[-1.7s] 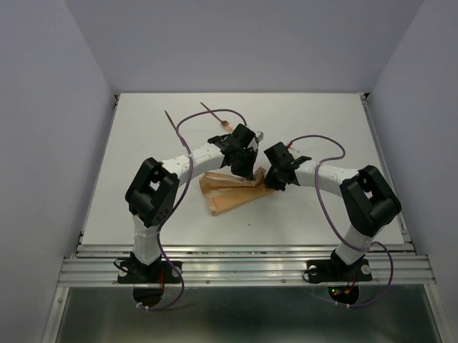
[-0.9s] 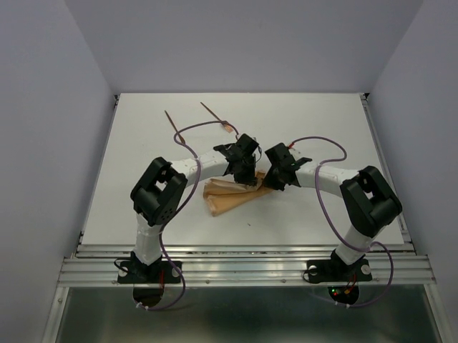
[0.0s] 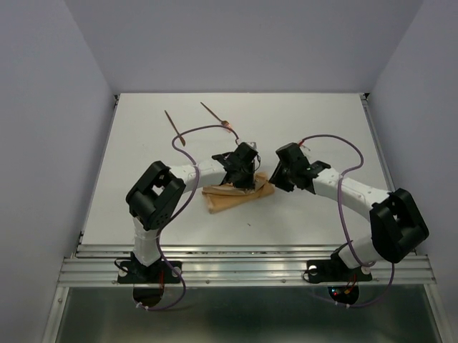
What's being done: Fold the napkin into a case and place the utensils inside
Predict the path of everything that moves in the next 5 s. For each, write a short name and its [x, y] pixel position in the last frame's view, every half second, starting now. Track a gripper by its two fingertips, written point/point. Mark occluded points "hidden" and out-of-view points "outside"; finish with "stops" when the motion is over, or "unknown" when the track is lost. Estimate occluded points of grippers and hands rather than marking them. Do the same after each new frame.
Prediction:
left gripper: [251, 190]/[254, 189] [251, 188]/[254, 187] [251, 188]/[254, 187] [251, 189]/[254, 187] [251, 189]/[254, 187] [249, 189]/[255, 187] [238, 188]/[245, 185] [219, 186]/[227, 182] [208, 191]/[215, 186] [209, 204]/[213, 199] [210, 204]/[213, 199]
right gripper: [269, 181]/[276, 186] [261, 171]/[269, 177] [258, 169]/[265, 174] [257, 172]/[262, 176] [258, 179]/[261, 181] [260, 187]/[263, 189] stops

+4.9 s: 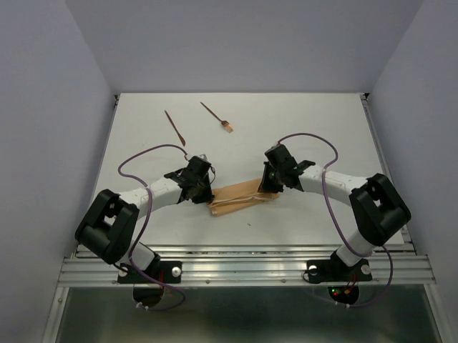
right gripper: [258, 191]/[263, 193] [259, 185]/[266, 188] [261, 184]/[268, 187] [261, 191]/[268, 194] [262, 198]/[268, 200] [262, 198]/[268, 200] [262, 198]/[268, 200] [262, 195]/[269, 198] [267, 191]/[275, 195] [273, 192]/[280, 197] [275, 193]/[280, 197]

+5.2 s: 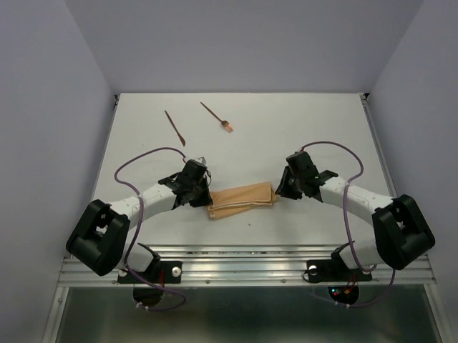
left gripper: [209, 206]/[213, 204] [209, 206]/[213, 204] [218, 201]/[225, 200] [228, 195]/[237, 197] [255, 215]/[265, 203] [261, 217]/[275, 204] [260, 218]/[273, 206] [260, 214]/[268, 206] [257, 210]/[262, 205] [255, 199]/[259, 195] [255, 197]/[258, 194]

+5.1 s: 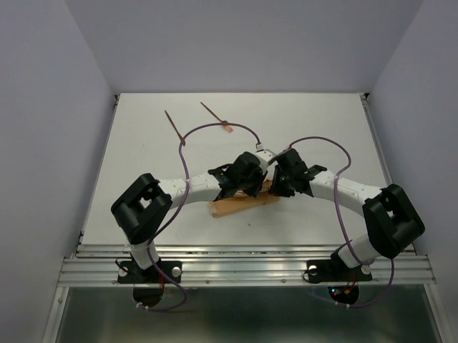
left gripper: [255, 197]/[258, 194] [254, 198]/[258, 194] [255, 199]/[259, 195] [257, 202]/[261, 198] [259, 205]/[263, 202] [257, 204]/[265, 199] [252, 199]/[260, 191] [259, 197]/[269, 193] [266, 199]/[273, 198] [270, 199]/[274, 197] [270, 198]/[273, 197]

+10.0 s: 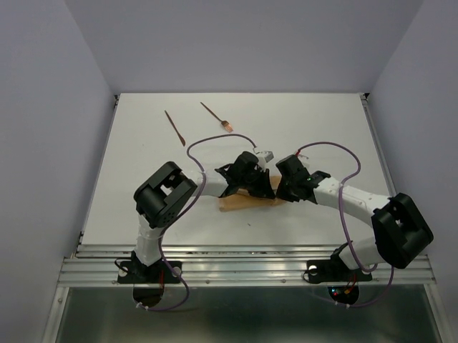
left gripper: [270, 199]/[276, 198] [264, 194]/[274, 191] [263, 191]/[274, 187] [265, 192]/[275, 187] [267, 194]/[276, 189] [268, 195]/[274, 192] [267, 194]/[273, 191] [267, 196]/[272, 193] [268, 199]/[273, 197] [271, 201]/[275, 198] [271, 202]/[277, 200]

